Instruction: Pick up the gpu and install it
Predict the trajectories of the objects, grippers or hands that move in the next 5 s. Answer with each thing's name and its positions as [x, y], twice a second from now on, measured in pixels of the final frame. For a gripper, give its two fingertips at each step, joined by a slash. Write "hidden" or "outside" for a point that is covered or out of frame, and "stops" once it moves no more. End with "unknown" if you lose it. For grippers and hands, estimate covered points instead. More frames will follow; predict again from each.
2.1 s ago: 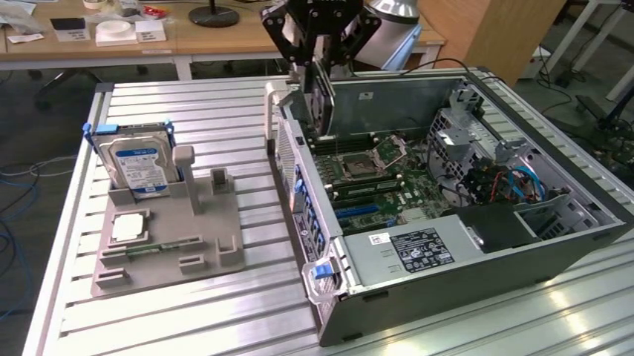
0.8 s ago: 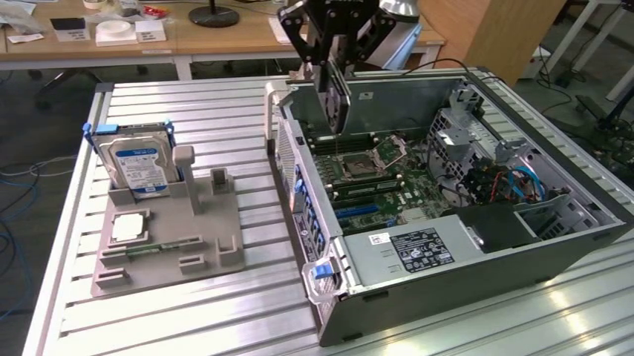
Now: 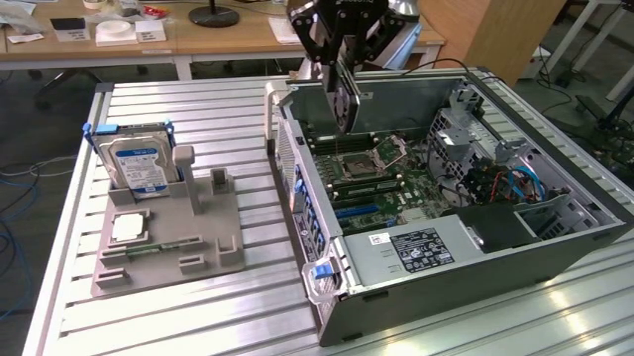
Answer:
graphics card: [341, 92] [346, 92] [352, 91] [358, 91] [365, 91] [372, 90] [378, 90] [386, 89] [393, 89] [401, 88] [408, 88]
gripper: [342, 86]/[329, 86] [346, 86]/[333, 86] [350, 86]/[338, 86] [356, 85]/[343, 86] [363, 85]/[350, 86] [368, 85]/[356, 86] [375, 85]/[363, 85] [383, 84]/[372, 85] [389, 85]/[378, 85] [397, 84]/[386, 85] [409, 84]/[398, 85]

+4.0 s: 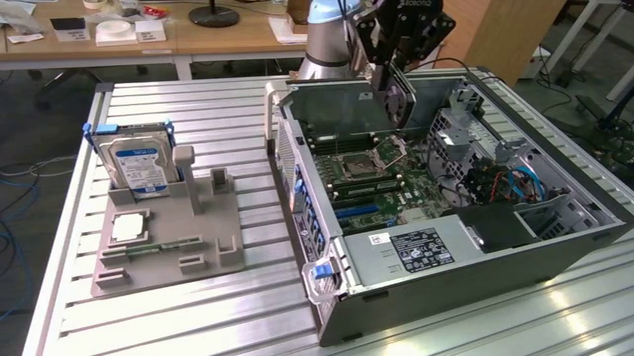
graphics card: [393, 89] [401, 88] [408, 88] [415, 87] [421, 87] stops
gripper: [389, 85]/[378, 85] [397, 84]/[386, 85] [409, 84]/[398, 85] [421, 84]/[410, 85] stops

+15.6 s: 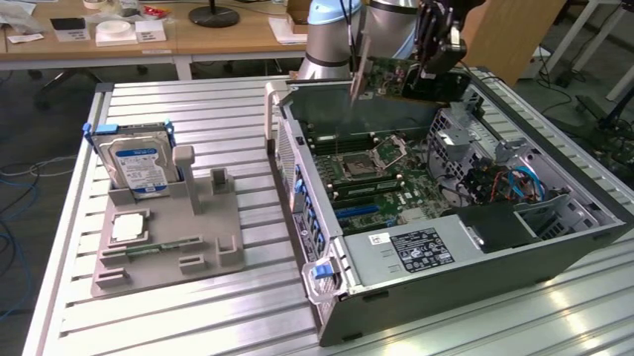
graphics card: [413, 80] [412, 81] [411, 81] [410, 81] [409, 82] [409, 82] [409, 82] [409, 82] [408, 86] [407, 90] [405, 94]
gripper: [416, 80]/[419, 87] [415, 80]/[418, 87] [414, 80]/[418, 87] [412, 80]/[417, 88] [411, 81]/[417, 88] [411, 81]/[417, 88] [411, 81]/[417, 88] [410, 82]/[417, 89] [409, 86]/[415, 93] [408, 90]/[413, 97] [407, 94]/[412, 101]

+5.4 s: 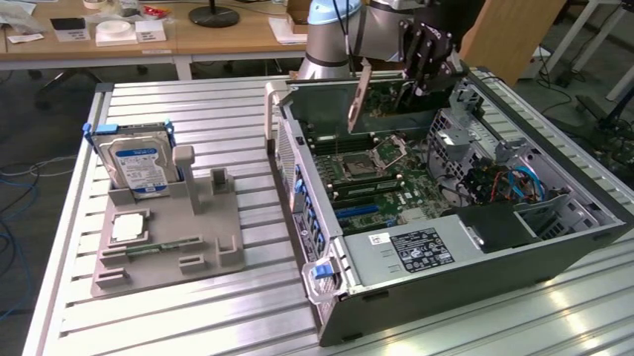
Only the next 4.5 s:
graphics card: [404, 97] [403, 100] [401, 103] [400, 106] stops
gripper: [406, 95]/[411, 103] [405, 97]/[410, 104] [403, 101]/[409, 108] [403, 104]/[408, 111] stops

